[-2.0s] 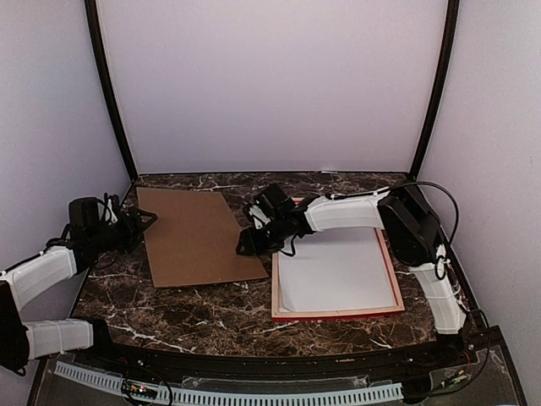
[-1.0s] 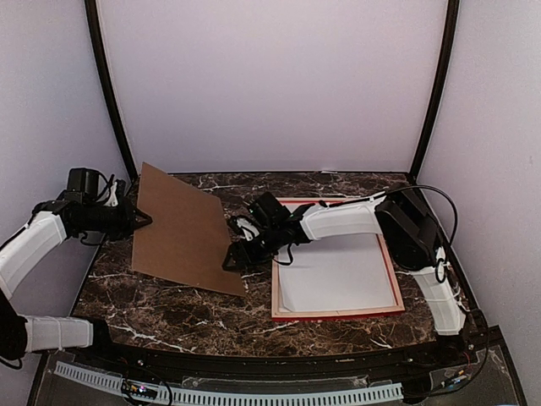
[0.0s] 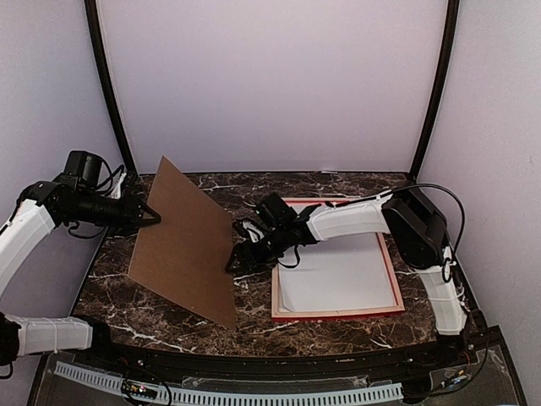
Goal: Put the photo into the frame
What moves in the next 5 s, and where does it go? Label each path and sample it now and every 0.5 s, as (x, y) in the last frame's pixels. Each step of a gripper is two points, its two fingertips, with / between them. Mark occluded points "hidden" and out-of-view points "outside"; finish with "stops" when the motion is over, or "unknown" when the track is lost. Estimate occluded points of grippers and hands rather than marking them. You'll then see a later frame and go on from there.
brown backing board: (188, 242) (201, 240) (215, 236) (227, 234) (239, 234) (256, 236) (253, 253) (251, 262) (266, 261) (311, 217) (357, 188)
robot's left gripper: (156, 224)/(161, 219) (178, 215)/(187, 203) (206, 201)/(218, 188) (220, 198)/(232, 187) (230, 197)/(242, 186) (209, 236)/(226, 228) (189, 285)/(206, 278) (189, 284)/(205, 276) (182, 279)/(199, 271) (193, 253)/(212, 245) (246, 246)/(268, 244)
robot's right gripper: (227, 271)/(245, 271) (226, 276)/(241, 278) (248, 233)/(263, 239) (258, 181)/(271, 192) (237, 170)/(250, 184) (247, 191)/(262, 201) (264, 219)/(276, 225) (272, 235)/(276, 237) (280, 236)/(281, 237) (342, 190)/(342, 191) (407, 168)/(407, 169)

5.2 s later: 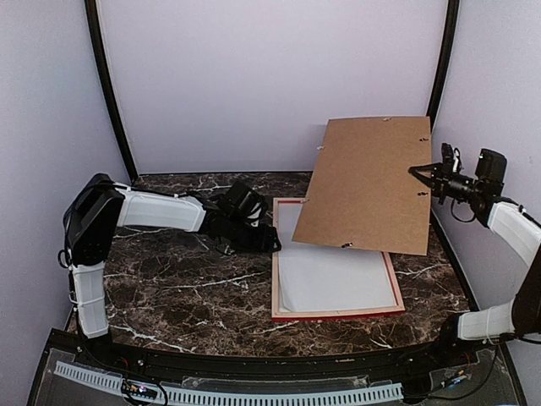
brown backing board: (370, 184) (370, 189) (368, 195) (359, 211) (332, 233) (305, 248) (286, 259) (278, 259) (276, 260) stops
red-edged wooden picture frame: (330, 256) (330, 256) (326, 258) (303, 268) (277, 270) (274, 272) stops
white photo sheet: (330, 256) (330, 256) (326, 258) (303, 268) (277, 270) (274, 272) stops
robot's left gripper: (259, 249)/(280, 248) (269, 254)/(282, 254) (270, 253)/(277, 253) (240, 259)/(246, 258) (215, 268)/(221, 266) (206, 269)/(220, 264) (193, 250)/(211, 244) (192, 252)/(211, 247) (193, 253)/(212, 248) (196, 258)/(215, 253) (199, 266)/(218, 262)
robot's right gripper: (410, 170)/(410, 171) (411, 174)/(411, 175) (410, 179)/(410, 180) (398, 196)/(398, 196) (368, 216)/(369, 217) (341, 225)/(341, 226) (317, 235)/(318, 236) (312, 236)/(312, 237) (311, 237)/(311, 238) (310, 241)/(310, 241) (310, 242)/(310, 243)

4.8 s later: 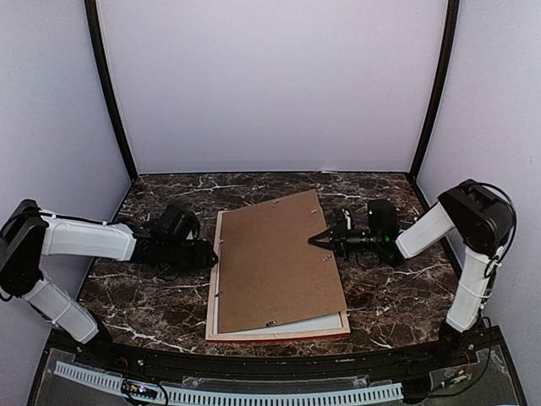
robot's left gripper: (199, 264)/(217, 259) (199, 267)/(217, 262) (194, 257)/(212, 252) (187, 251)/(206, 245) (188, 253)/(207, 247) (188, 254)/(207, 249) (188, 256)/(207, 250) (189, 259)/(209, 254) (191, 260)/(210, 255) (193, 261)/(212, 256) (203, 262)/(222, 257)
robot's right gripper: (309, 242)/(310, 243) (310, 242)/(310, 243) (310, 233)/(310, 234) (307, 241)/(308, 242) (308, 242)/(308, 243) (309, 244)/(309, 245) (308, 246)/(308, 247) (306, 246)/(306, 247) (304, 245)/(304, 246) (303, 246)/(305, 252) (300, 245)/(309, 255)

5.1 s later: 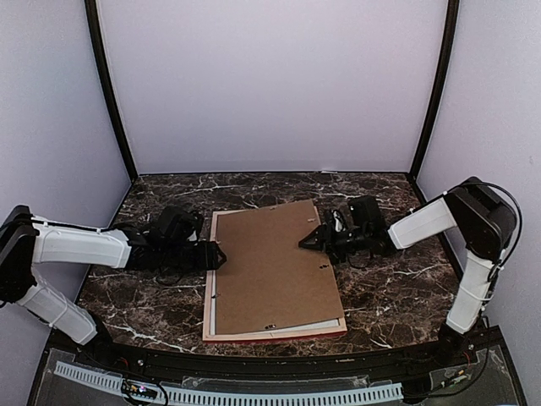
robot's left gripper: (206, 262)/(225, 258) (230, 260)/(250, 258) (221, 265)/(241, 265) (207, 269)/(229, 269) (221, 269)/(242, 269) (230, 275)/(250, 274) (229, 275)/(248, 273) (226, 277)/(244, 275) (224, 279)/(242, 276) (222, 279)/(240, 276) (215, 278)/(235, 276)
robot's right gripper: (300, 245)/(309, 255) (299, 251)/(311, 260) (299, 252)/(311, 260) (296, 252)/(308, 261) (294, 253)/(308, 261) (294, 253)/(308, 261) (294, 253)/(309, 261) (295, 254)/(312, 260) (301, 252)/(318, 258) (313, 242)/(331, 247) (315, 241)/(334, 244)

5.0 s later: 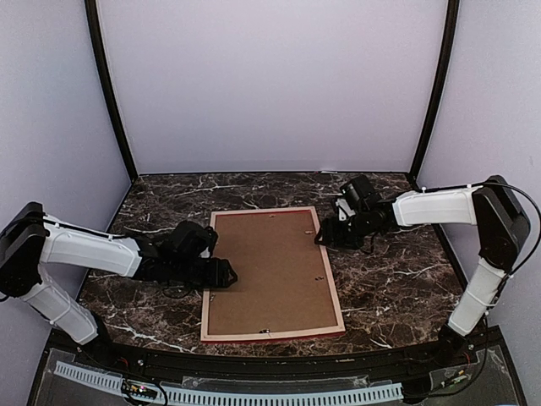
robot's left gripper: (215, 280)/(236, 277) (201, 240)/(222, 239) (211, 234)/(232, 238) (212, 237)/(233, 242) (212, 243)/(232, 245) (214, 245)/(233, 247) (211, 245)/(230, 247) (205, 239)/(225, 243) (198, 240)/(219, 243) (198, 241)/(219, 244) (201, 243)/(220, 247)
robot's right gripper: (315, 241)/(334, 244) (314, 247)/(332, 249) (313, 249)/(330, 251) (312, 251)/(329, 253) (312, 251)/(329, 253) (312, 251)/(328, 253) (311, 251)/(328, 253) (312, 251)/(327, 253) (318, 254)/(325, 255) stops

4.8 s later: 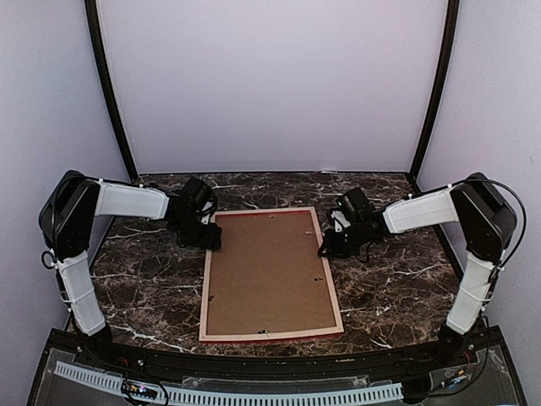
robot's left gripper: (201, 243)/(220, 247) (203, 245)/(219, 247) (207, 248)/(218, 248) (207, 248)/(215, 247) (204, 247)/(219, 246) (195, 252)/(215, 250) (194, 287)/(218, 291) (194, 294)/(215, 297) (197, 294)/(213, 297) (200, 295)/(211, 298) (194, 294)/(212, 299)

